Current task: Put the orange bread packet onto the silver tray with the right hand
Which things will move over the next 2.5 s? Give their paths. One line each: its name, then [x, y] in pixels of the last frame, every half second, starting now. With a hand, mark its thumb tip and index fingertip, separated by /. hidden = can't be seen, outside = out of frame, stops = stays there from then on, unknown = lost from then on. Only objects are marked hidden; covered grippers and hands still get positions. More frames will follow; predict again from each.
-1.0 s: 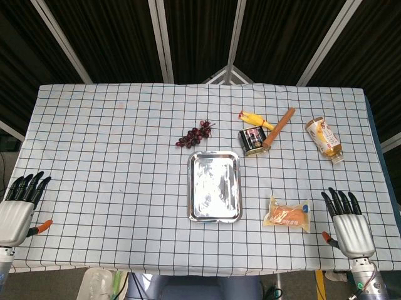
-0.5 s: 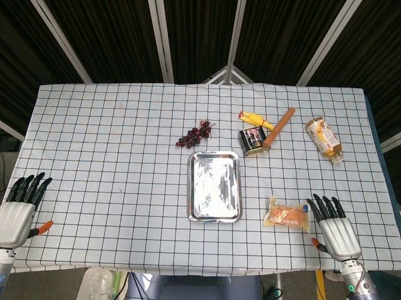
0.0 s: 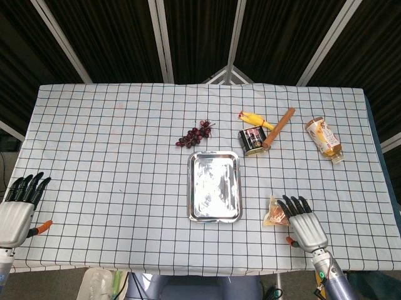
orange bread packet: [287, 215] [289, 221] [274, 206] [240, 192] [227, 185] [224, 184]
right hand: [288, 238]/[278, 201] [280, 229]/[275, 206] [264, 213]/[257, 191] [231, 199]/[224, 175] [224, 196]/[216, 164] [230, 200]/[220, 159]

